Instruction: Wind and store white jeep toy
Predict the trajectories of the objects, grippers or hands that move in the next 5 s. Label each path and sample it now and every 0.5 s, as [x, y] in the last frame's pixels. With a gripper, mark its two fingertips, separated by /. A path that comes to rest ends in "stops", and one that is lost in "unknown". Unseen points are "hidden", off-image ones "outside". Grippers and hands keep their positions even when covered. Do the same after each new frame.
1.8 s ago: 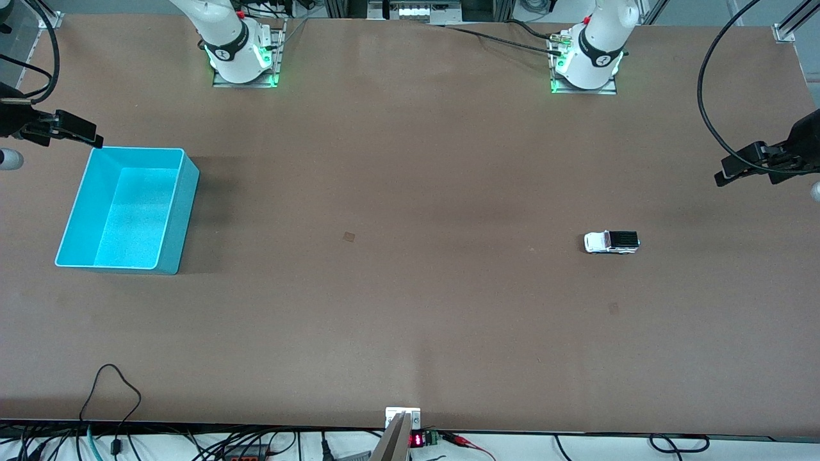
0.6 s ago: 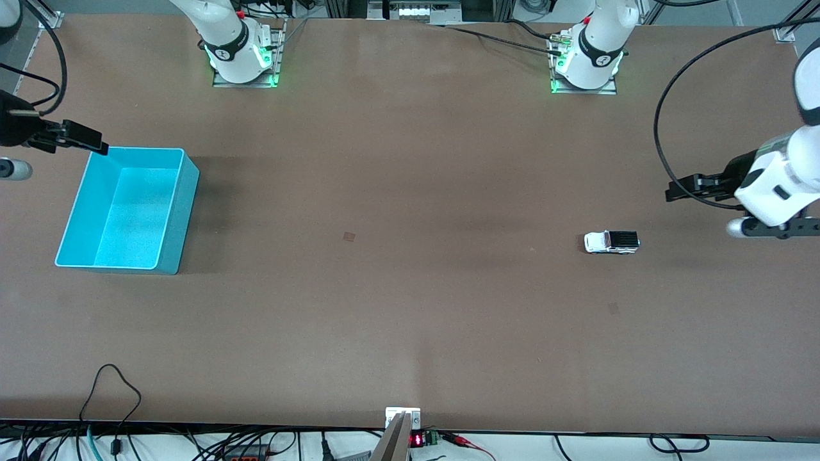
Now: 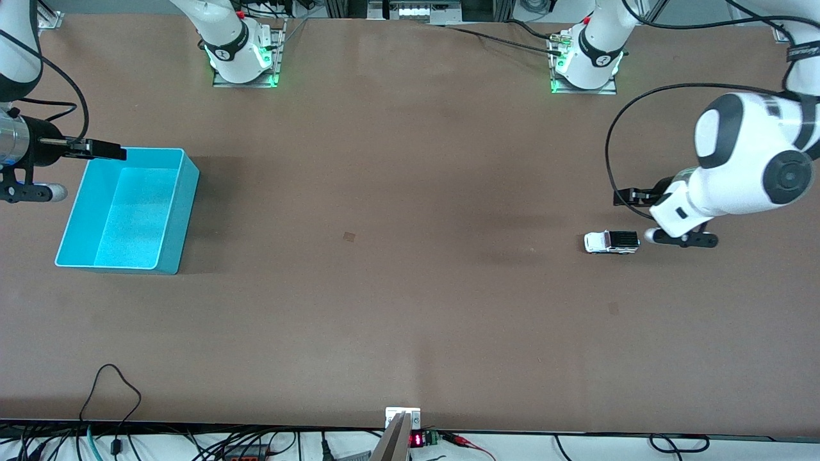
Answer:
robot's left gripper: [616, 201]/[654, 204] [620, 202]/[653, 221] [622, 211]/[641, 241] [621, 223]/[628, 257] [621, 226]/[628, 259] [618, 224]/[623, 257] [616, 222]/[621, 254] [617, 222]/[620, 251] [617, 230]/[618, 247] stops

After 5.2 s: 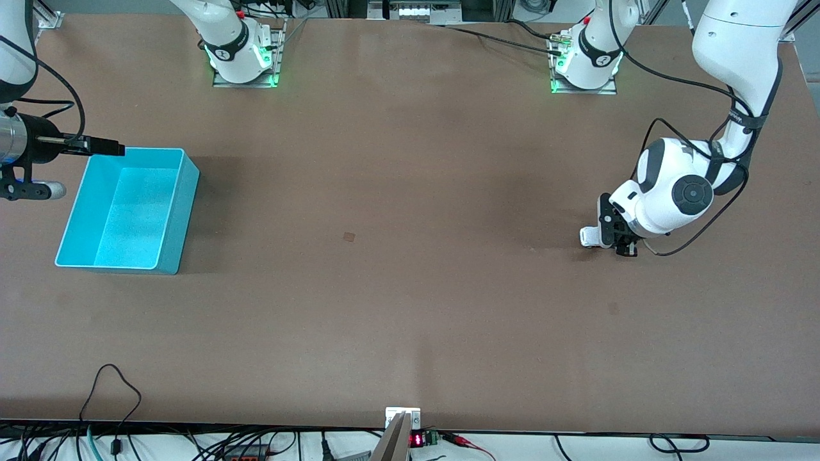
white toy jeep with black roof: [607, 237] [607, 238] [607, 238] [607, 238] [607, 238] [612, 238] [622, 237] [640, 237] [653, 237] [661, 237] [671, 236]
robot's left gripper: [612, 228]/[614, 245] [611, 228]/[613, 245] [613, 228]/[614, 245] [613, 228]/[614, 245] [613, 228]/[614, 245] [616, 228]/[618, 245] [626, 228]/[627, 245] [645, 228]/[646, 245] [661, 228]/[664, 245] [667, 227]/[670, 244] [677, 226]/[680, 243]

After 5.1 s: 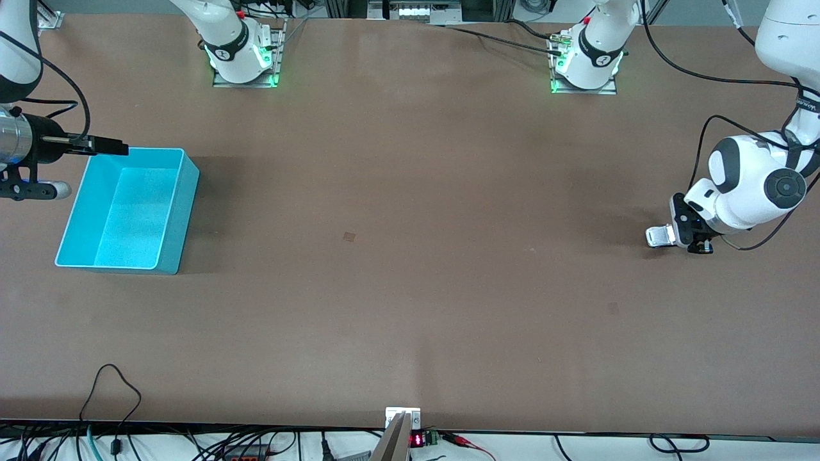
white toy jeep with black roof: [673, 236] [674, 236] [641, 238] [608, 240] [557, 243] [493, 246] [422, 251] [355, 254] [305, 256] [274, 257] [269, 257]
robot's left gripper: [678, 226]/[682, 243] [679, 224]/[683, 244] [682, 205]/[685, 240] [685, 197]/[688, 234] [669, 208]/[674, 246] [650, 212]/[661, 250] [625, 215]/[649, 250] [620, 223]/[658, 248] [656, 234]/[702, 247] [679, 236]/[729, 242] [702, 221]/[752, 223]

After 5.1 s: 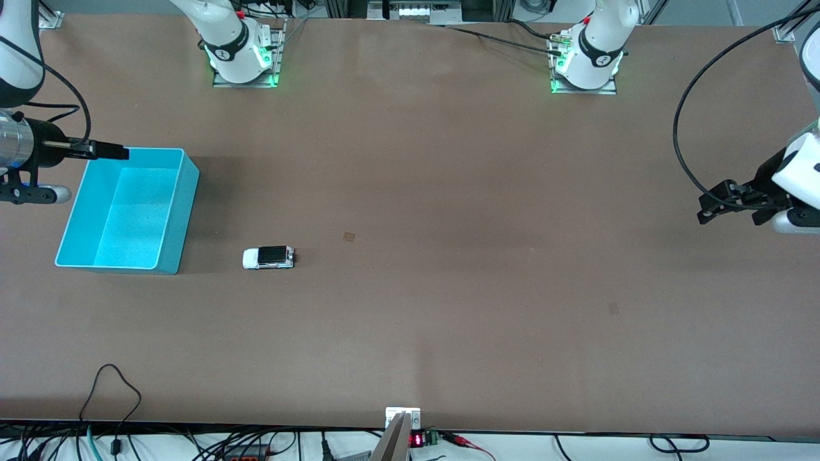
robot's left gripper: [702, 218]/[752, 219] [721, 197]/[774, 196] [717, 195]/[769, 194] [716, 196]/[768, 194] [718, 195]/[770, 193] [715, 194]/[766, 193] [713, 196]/[764, 194] stops
robot's right gripper: [84, 152]/[126, 155] [115, 166]/[153, 181] [182, 185]/[208, 215] [228, 214]/[242, 248] [249, 226]/[258, 260] [252, 231]/[261, 265] [258, 236]/[265, 270] [265, 239]/[272, 271] [267, 239]/[274, 271] [270, 240]/[277, 272] [274, 247]/[279, 266]

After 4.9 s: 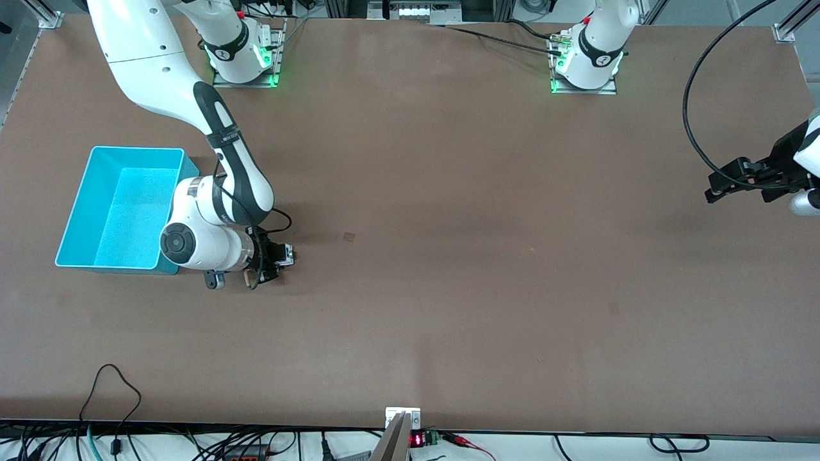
white toy jeep with black roof: [269, 257] [269, 259] [268, 259] [222, 226] [176, 194] [157, 196] [139, 199] stops
robot's right gripper: [274, 246]/[279, 266] [273, 247]/[280, 266] [267, 246]/[278, 262] [239, 226]/[254, 239] [172, 182]/[192, 190] [128, 175]/[150, 177] [118, 187]/[141, 186] [128, 195]/[149, 193] [141, 196]/[161, 194] [141, 195]/[161, 193] [132, 195]/[152, 193]

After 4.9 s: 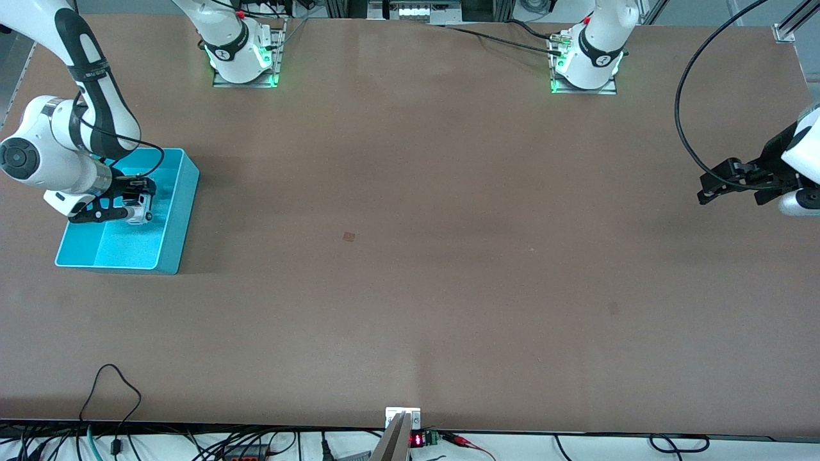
robot's right gripper: [132, 194]/[153, 192] [134, 196]/[154, 194] [138, 198]/[157, 196] [131, 199]/[161, 196] [108, 203]/[145, 199] [48, 194]/[94, 191] [21, 173]/[73, 172] [17, 151]/[71, 151] [30, 157]/[81, 157] [35, 158]/[86, 157] [38, 158]/[89, 157]

